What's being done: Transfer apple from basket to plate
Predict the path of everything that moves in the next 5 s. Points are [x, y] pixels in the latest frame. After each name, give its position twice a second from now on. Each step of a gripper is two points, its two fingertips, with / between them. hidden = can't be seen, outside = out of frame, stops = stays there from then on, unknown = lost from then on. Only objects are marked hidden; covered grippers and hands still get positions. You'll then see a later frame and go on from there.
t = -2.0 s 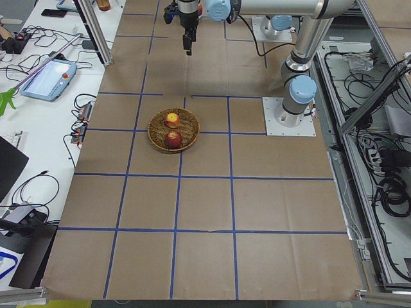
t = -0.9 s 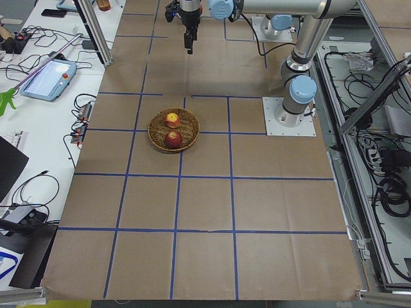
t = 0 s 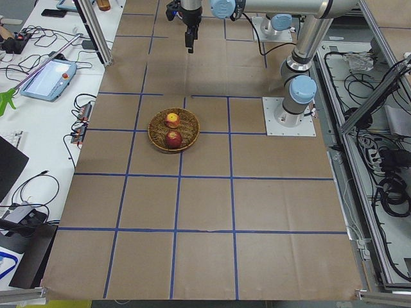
red-yellow apple: [172, 120] [172, 120] [172, 120] [172, 120] [172, 120] [173, 120] [172, 117] [175, 100] [180, 75] [184, 58] [185, 59]
robot's left gripper: [191, 53]/[195, 41] [191, 55]/[196, 43] [184, 87]/[191, 74] [177, 115]/[185, 102] [170, 124]/[179, 112] [172, 126]/[179, 116] [172, 125]/[178, 118] [171, 101]/[174, 95] [179, 71]/[182, 65] [187, 61]/[189, 56] [188, 64]/[190, 59]

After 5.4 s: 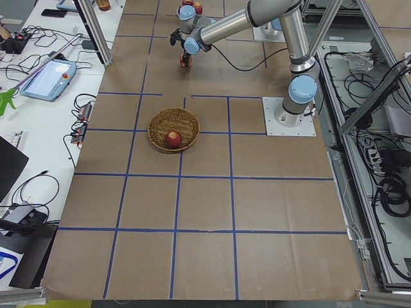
robot's left gripper: [187, 65]/[189, 59] [184, 57]/[187, 47] [185, 43]/[189, 31] [193, 48]/[195, 34] [193, 49]/[196, 36] [194, 46]/[199, 33] [193, 44]/[198, 31] [191, 45]/[196, 33] stops
robot's right gripper: outside outside outside [194, 2]/outside [189, 27]/[190, 18] [187, 48]/[188, 38] [186, 62]/[187, 52] [186, 65]/[187, 57] [184, 55]/[185, 49] [185, 24]/[185, 19] [188, 1]/outside

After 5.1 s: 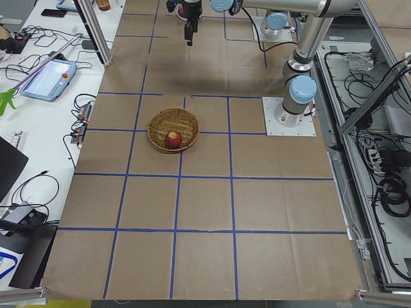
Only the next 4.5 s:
robot's right gripper: outside outside outside [191, 0]/outside outside outside outside outside stops

